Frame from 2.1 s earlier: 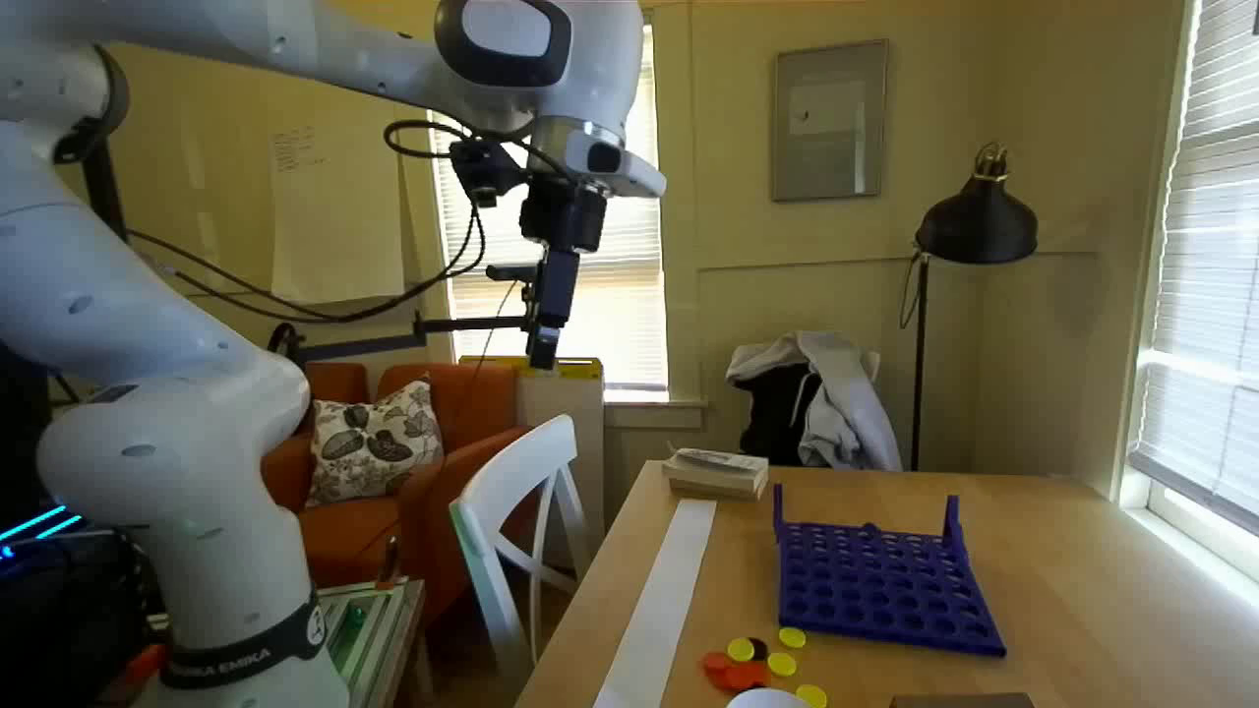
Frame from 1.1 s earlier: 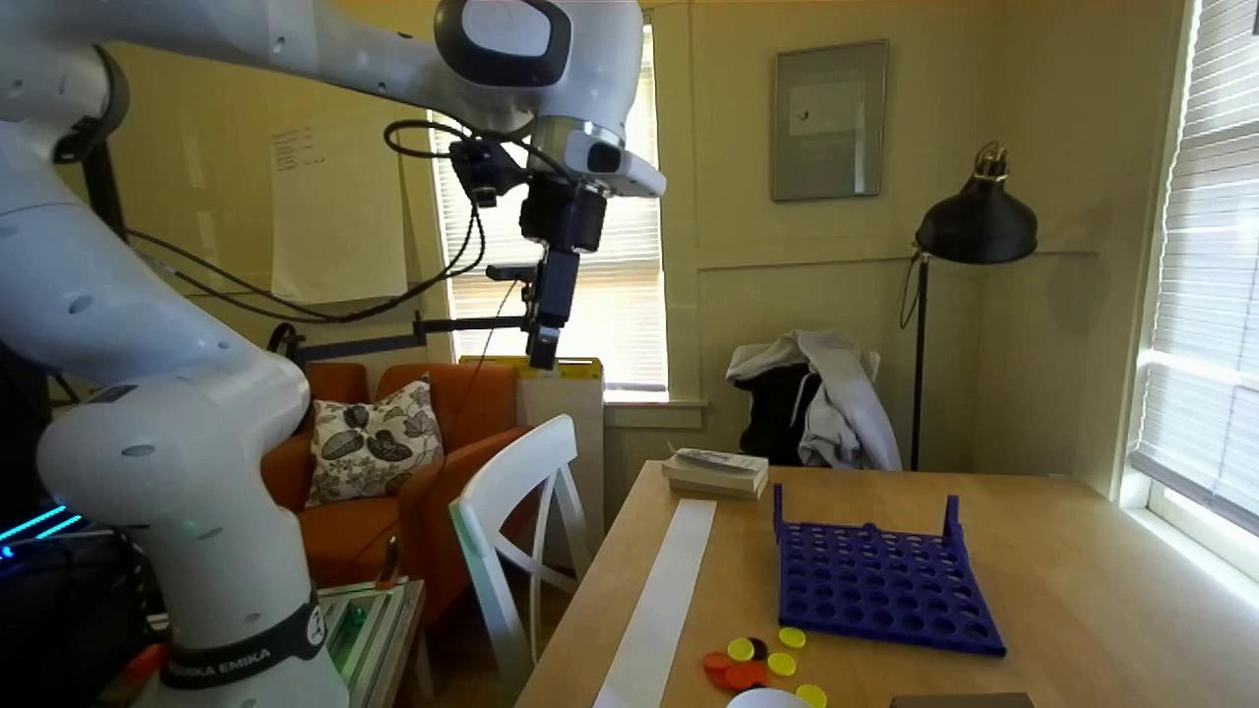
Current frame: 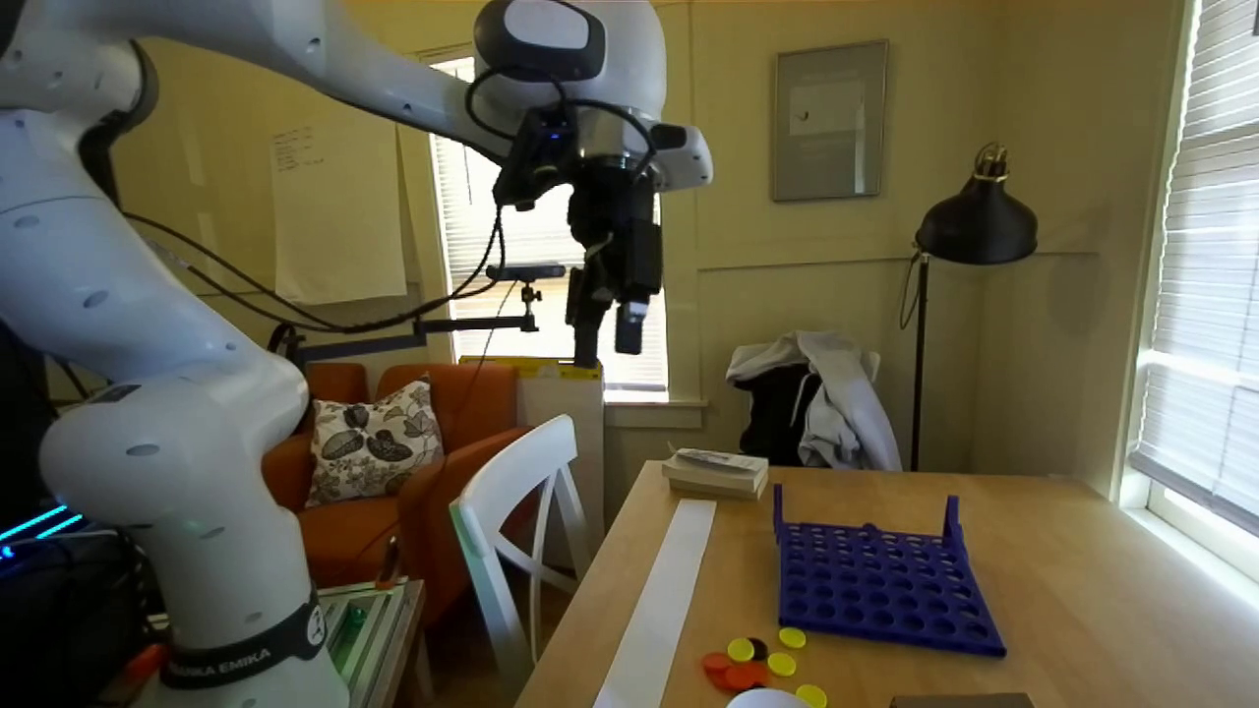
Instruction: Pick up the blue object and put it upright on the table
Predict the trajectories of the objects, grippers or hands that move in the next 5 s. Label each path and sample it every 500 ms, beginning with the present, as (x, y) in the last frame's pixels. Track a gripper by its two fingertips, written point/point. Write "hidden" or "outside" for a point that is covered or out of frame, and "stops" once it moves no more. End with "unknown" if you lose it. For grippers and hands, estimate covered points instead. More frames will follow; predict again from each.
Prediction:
gripper: (628, 351)/(589, 366) (683, 340)/(630, 366) (684, 339)/(631, 365) (754, 321)/(698, 351) (761, 380)/(714, 382) (757, 393)/(711, 389) (768, 404)/(719, 400) (785, 452)/(728, 446) (784, 487)/(727, 477) (785, 488)/(728, 478) (783, 524)/(727, 512)

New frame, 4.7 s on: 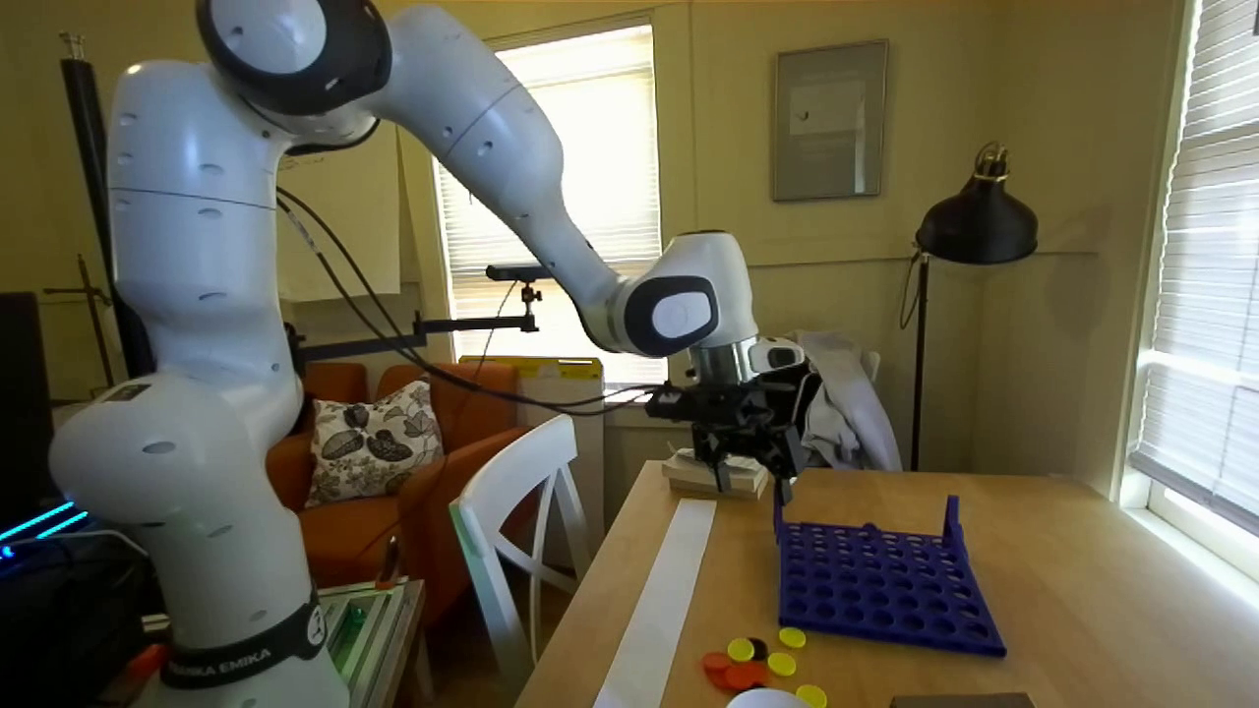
blue Connect Four grid: (879, 578) (879, 578) (879, 578) (879, 578) (879, 578) (879, 578) (879, 578) (883, 578) (892, 578) (912, 575) (922, 573)
gripper: (785, 502)/(729, 491) (784, 541)/(728, 530) (794, 558)/(737, 554) (806, 555)/(750, 556) (821, 558)/(763, 565) (817, 561)/(761, 571) (833, 557)/(778, 575) (839, 565)/(785, 583) (849, 560)/(797, 580) (851, 563)/(814, 578) (858, 563)/(832, 574)

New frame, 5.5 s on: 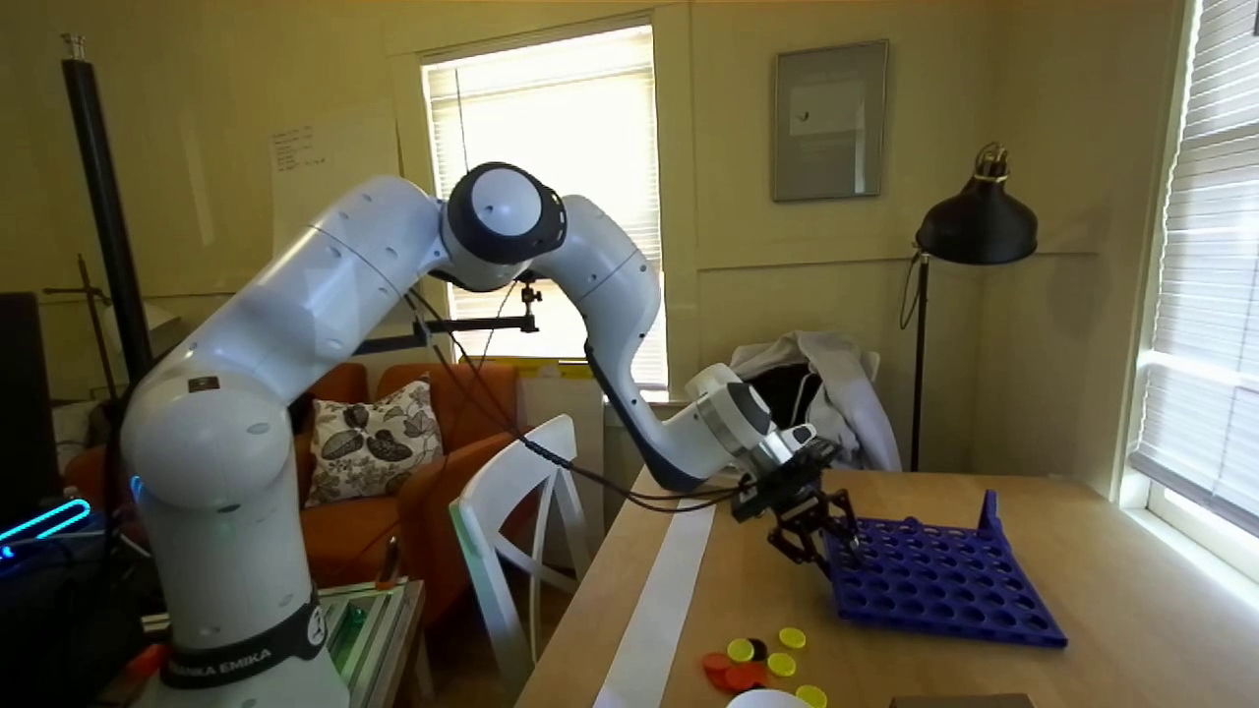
blue Connect Four grid: (929, 572) (922, 568) (913, 568) (917, 570) (917, 570) (917, 570) (918, 570) (929, 568) (946, 569) (965, 571) (979, 568)
gripper: (859, 562)/(834, 575) (855, 559)/(832, 575) (848, 564)/(824, 580) (854, 560)/(818, 580) (847, 537)/(799, 564) (856, 541)/(812, 572) (861, 540)/(817, 573) (869, 511)/(837, 555) (874, 512)/(851, 562) (883, 512)/(869, 563) (896, 543)/(887, 566)

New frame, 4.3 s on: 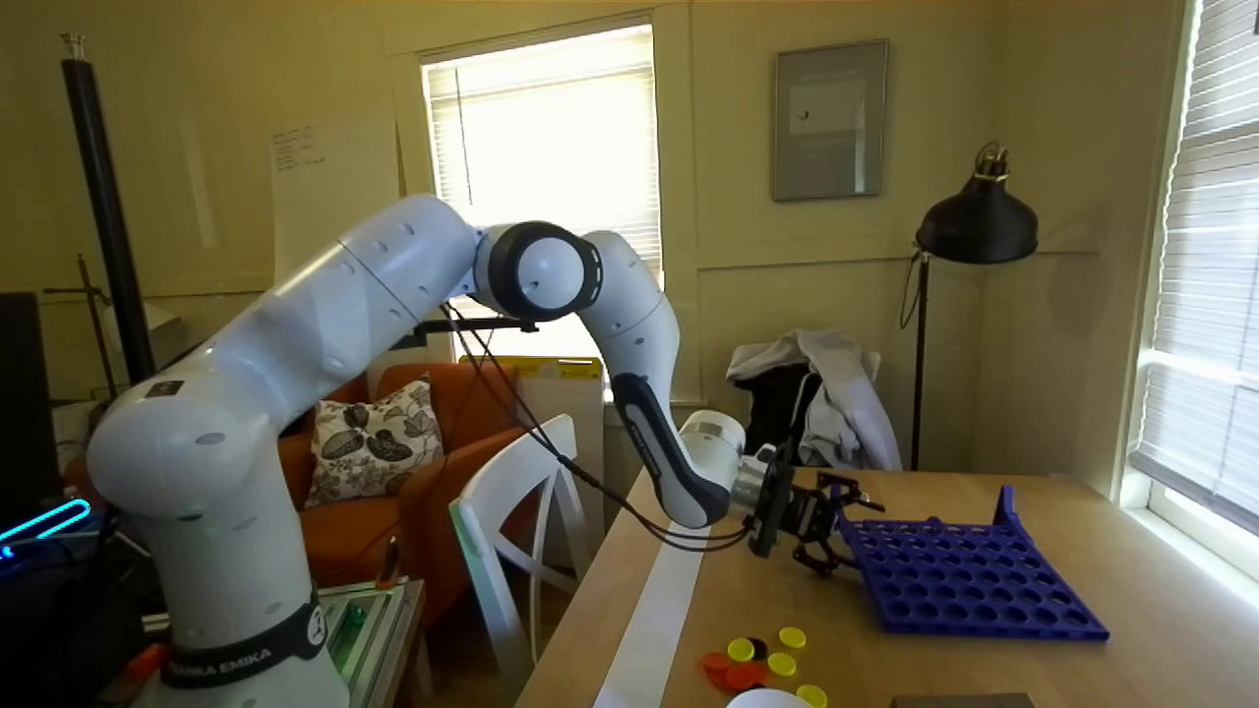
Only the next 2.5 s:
blue Connect Four grid: (958, 572) (972, 569) (986, 567) (997, 558) (996, 527) (991, 509)
gripper: (880, 510)/(863, 563) (891, 530)/(879, 568) (899, 549)/(894, 564) (903, 532)/(900, 549) (888, 505)/(888, 523) (885, 500)/(885, 515)

